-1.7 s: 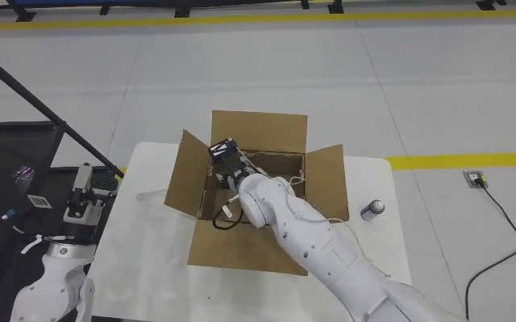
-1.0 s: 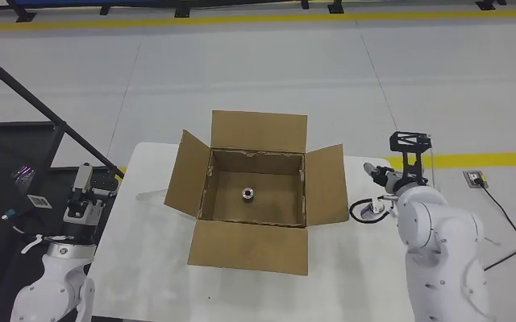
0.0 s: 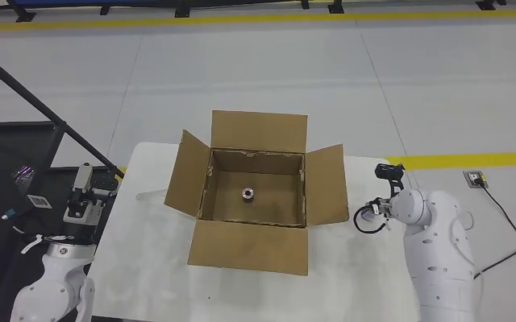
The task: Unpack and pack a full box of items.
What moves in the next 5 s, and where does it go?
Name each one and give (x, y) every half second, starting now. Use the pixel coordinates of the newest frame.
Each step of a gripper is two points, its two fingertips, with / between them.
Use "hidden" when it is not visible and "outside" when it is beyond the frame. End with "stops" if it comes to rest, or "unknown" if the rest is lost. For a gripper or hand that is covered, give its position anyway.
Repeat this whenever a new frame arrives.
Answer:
spray can: (372, 210) (317, 181) (268, 189) (268, 194) hidden (268, 194) stops
robot's left gripper: (107, 178)/(84, 166) (107, 178)/(84, 166) (107, 178)/(84, 166) (107, 178)/(84, 166) (120, 179)/(103, 166) (159, 181)/(157, 169) (189, 182)/(196, 172) (211, 187)/(224, 174) (213, 187)/(228, 172) (216, 189)/(231, 173) (208, 179)/(218, 164)
robot's right gripper: (364, 204)/(388, 208) (366, 144)/(380, 145) (259, 184)/(269, 178) (263, 194)/(273, 189) (248, 194)/(281, 178) (253, 182)/(298, 162) (322, 170)/(358, 168) (322, 175)/(344, 174) (301, 197)/(306, 183) (267, 209)/(282, 193) (258, 211)/(279, 192)

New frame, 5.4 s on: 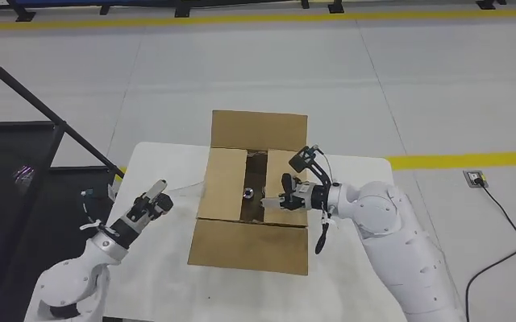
cardboard box: (254, 192) (254, 192) (254, 191) (255, 181) (255, 181) (254, 190) stops
robot's left gripper: (167, 198)/(163, 182) (187, 247)/(189, 234) (196, 240)/(190, 224) (195, 223)/(179, 200) (192, 207)/(178, 185) (194, 195)/(191, 174) (203, 190)/(205, 169) (206, 186)/(209, 166) (205, 187)/(208, 167) (205, 184)/(208, 164) (153, 180)/(138, 154)
robot's right gripper: (261, 204)/(284, 180) (274, 158)/(298, 153) (296, 126)/(323, 136) (291, 125)/(314, 137) (300, 120)/(308, 134) (312, 130)/(308, 139) (291, 150)/(294, 160) (283, 155)/(289, 165) (283, 153)/(287, 167) (280, 160)/(287, 177) (279, 165)/(287, 183)

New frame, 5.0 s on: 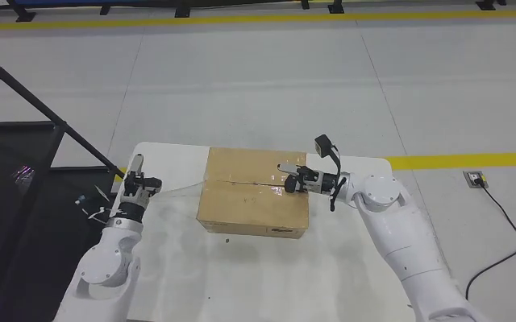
clear tape strip: (173, 192) (173, 192) (173, 192) (162, 184) (149, 169) (155, 160) (175, 158) (195, 158) (217, 155) (246, 187) (248, 187)
robot's left gripper: (153, 180)/(138, 154) (157, 196)/(143, 168) (181, 208)/(169, 180) (181, 184)/(161, 159) (166, 170)/(145, 149) (177, 165)/(164, 148) (192, 164)/(187, 147) (205, 165)/(210, 150) (218, 166)/(229, 152) (229, 169)/(243, 156) (219, 160)/(223, 145)
robot's right gripper: (279, 165)/(287, 183) (279, 165)/(287, 183) (279, 165)/(287, 183) (279, 165)/(287, 183) (279, 165)/(287, 183) (279, 165)/(287, 183) (291, 163)/(294, 181) (306, 168)/(305, 185) (312, 169)/(310, 187) (317, 169)/(313, 187) (308, 190)/(305, 193)

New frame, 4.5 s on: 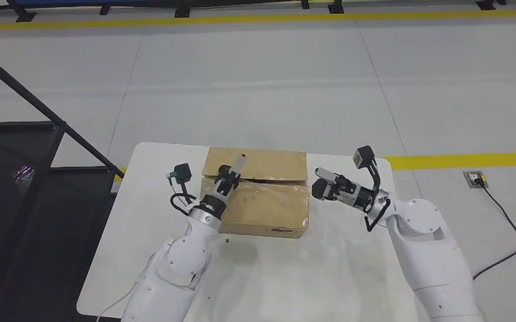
robot's left gripper: (229, 169)/(243, 156) (219, 160)/(223, 145) (172, 180)/(158, 160) (177, 185)/(162, 165) (176, 186)/(159, 166) (179, 187)/(164, 168) (190, 186)/(179, 165) (195, 180)/(183, 156) (184, 183)/(173, 157) (195, 187)/(185, 162) (200, 189)/(191, 164)
robot's right gripper: (317, 169)/(313, 187) (308, 190)/(305, 193) (283, 202)/(293, 190) (239, 221)/(267, 195) (240, 203)/(275, 182) (248, 188)/(282, 173) (269, 179)/(288, 176) (274, 173)/(288, 180) (265, 172)/(280, 179) (256, 175)/(270, 176) (247, 190)/(264, 184)

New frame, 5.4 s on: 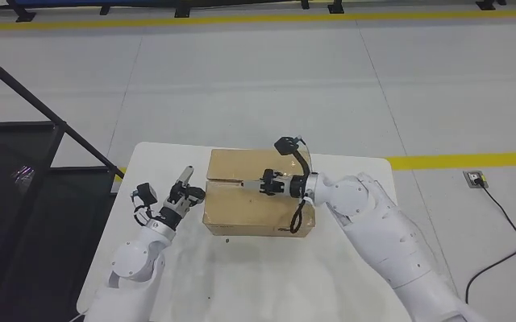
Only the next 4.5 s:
cardboard box: (259, 193) (259, 193) (262, 193) (268, 193) (268, 193) (269, 193) (269, 193) (271, 193) (274, 193) (277, 192)
clear tape strip: (255, 187) (255, 187) (258, 188) (264, 188) (265, 188) (266, 188) (266, 188) (268, 188) (271, 188) (273, 188)
robot's left gripper: (199, 190)/(189, 166) (199, 192)/(190, 168) (203, 194)/(194, 170) (209, 198)/(202, 175) (211, 200)/(203, 176) (202, 198)/(189, 175) (198, 194)/(185, 170) (198, 194)/(184, 170) (200, 194)/(187, 169) (201, 194)/(188, 169)
robot's right gripper: (242, 185)/(265, 177) (243, 180)/(262, 178) (236, 185)/(256, 183) (227, 178)/(246, 184) (213, 177)/(232, 188) (210, 175)/(228, 190) (236, 167)/(251, 184) (256, 162)/(270, 180) (273, 159)/(283, 177) (297, 155)/(305, 176)

